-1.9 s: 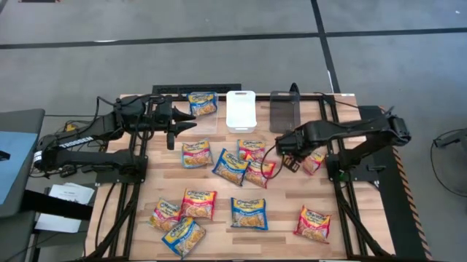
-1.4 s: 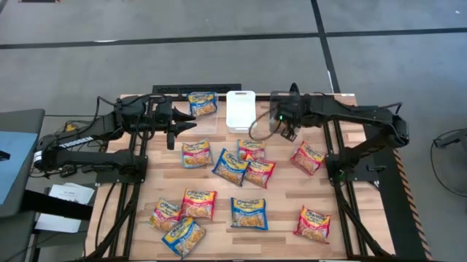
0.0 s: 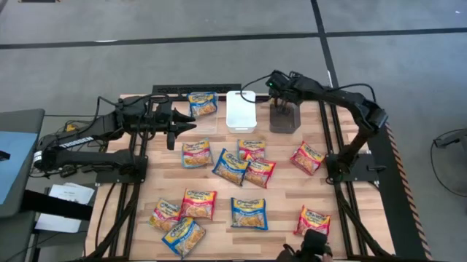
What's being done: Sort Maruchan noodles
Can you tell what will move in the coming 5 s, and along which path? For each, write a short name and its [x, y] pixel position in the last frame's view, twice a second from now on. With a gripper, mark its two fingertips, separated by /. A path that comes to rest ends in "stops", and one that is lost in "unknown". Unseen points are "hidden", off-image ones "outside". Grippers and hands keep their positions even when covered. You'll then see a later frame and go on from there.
robot's left gripper: [195, 119]/[196, 124] [195, 119]/[196, 124] [195, 120]/[196, 125] [195, 120]/[196, 125] [195, 120]/[196, 125] [195, 119]/[196, 124] [200, 112]/[202, 121] [200, 107]/[202, 117] [195, 115]/[195, 124] stops
robot's right gripper: [288, 93]/[288, 93] [291, 92]/[291, 92] [289, 96]/[290, 96] [288, 99]/[290, 93] [286, 99]/[289, 93] [278, 109]/[282, 102] [274, 119]/[279, 110] [272, 138]/[276, 129] [268, 155]/[270, 147] [266, 163]/[267, 155] [263, 161]/[264, 154]

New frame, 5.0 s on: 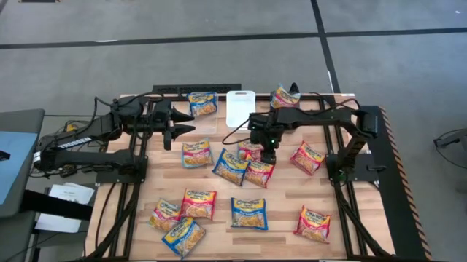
red noodle packet: [258, 171] [258, 171] [259, 171] [259, 171] [260, 168] [259, 158] [255, 136] [244, 105] [240, 92] stops
robot's right gripper: [263, 161]/[264, 154] [259, 166]/[260, 157] [260, 170]/[261, 161] [260, 168]/[261, 165] [264, 164]/[264, 164] [262, 155]/[262, 155] [261, 134]/[261, 134] [251, 103]/[251, 103] [245, 84]/[245, 84] [248, 88]/[248, 88] [249, 92]/[249, 91]

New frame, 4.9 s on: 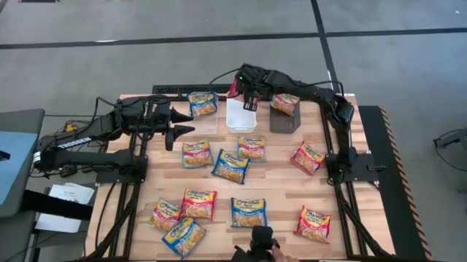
red noodle packet: [242, 90] [242, 93] [242, 96] [242, 99] stops
robot's left gripper: [193, 119]/[195, 127] [193, 118]/[195, 127] [193, 118]/[195, 127] [193, 118]/[195, 127] [193, 118]/[195, 127] [193, 118]/[195, 127] [192, 117]/[194, 126] [191, 119]/[194, 127] [189, 113]/[193, 120] [189, 113]/[193, 120] [189, 131]/[192, 136]
robot's right gripper: [250, 90]/[250, 90] [248, 94]/[248, 93] [248, 97]/[248, 97] [246, 96]/[246, 96] [244, 98]/[245, 93] [251, 101]/[252, 96] [263, 112]/[264, 107] [279, 116]/[281, 111] [290, 131]/[293, 127] [284, 139]/[288, 132] [281, 146]/[284, 137]

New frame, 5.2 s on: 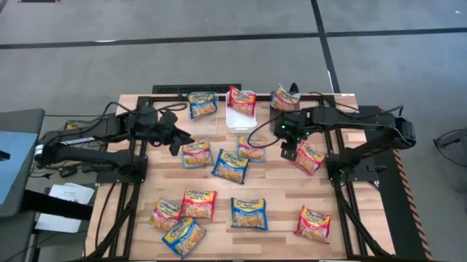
red noodle packet: [198, 204] [198, 204] [198, 204] [198, 204] [198, 204] [199, 204] [199, 205] [201, 203] [205, 198] [220, 182] [229, 170]
robot's left gripper: [191, 135]/[194, 141] [198, 153]/[200, 159] [201, 169]/[201, 177] [200, 180]/[201, 189] [199, 188]/[200, 196] [199, 193]/[200, 202] [200, 194]/[201, 200] [201, 196]/[201, 196] [207, 190]/[207, 190] [221, 176]/[221, 176] [230, 158]/[230, 158]
robot's right gripper: [281, 148]/[283, 139] [278, 148]/[280, 138] [276, 147]/[279, 138] [276, 147]/[278, 138] [276, 147]/[278, 138] [276, 147]/[278, 138] [276, 147]/[278, 138] [274, 146]/[277, 137] [272, 145]/[275, 137] [268, 160]/[269, 151] [254, 160]/[256, 151]

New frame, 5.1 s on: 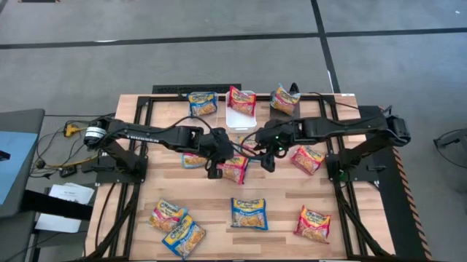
red noodle packet: [231, 168] [231, 167] [232, 167] [235, 163] [238, 158] [241, 153] [241, 152] [243, 140] [242, 106] [239, 98] [243, 99]
robot's left gripper: [230, 158]/[230, 158] [230, 155]/[230, 155] [231, 150]/[231, 150] [238, 146]/[238, 146] [241, 142]/[241, 142] [243, 141]/[243, 141] [244, 140]/[244, 144] [234, 127]/[236, 133] [213, 119]/[215, 125] [194, 116]/[196, 122] [192, 117]/[194, 122]
robot's right gripper: [252, 158]/[254, 149] [245, 147]/[247, 139] [244, 144]/[246, 134] [246, 146]/[248, 137] [247, 148]/[250, 140] [247, 145]/[249, 141] [248, 143]/[248, 142] [248, 135]/[249, 134] [249, 107]/[250, 105] [245, 100]/[246, 99] [248, 101]/[249, 100]

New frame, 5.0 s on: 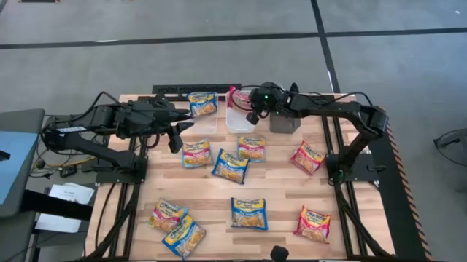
red noodle packet: [243, 99] [244, 102] [245, 103] [245, 105] [245, 107] stops
robot's right gripper: [248, 101]/[249, 100] [246, 105]/[247, 104] [247, 107]/[248, 106] [248, 107]/[250, 102] [250, 105]/[254, 98] [255, 103]/[259, 96] [271, 119]/[274, 113] [277, 129]/[280, 122] [289, 132]/[292, 124] [291, 148]/[294, 141] [287, 154]/[291, 148]

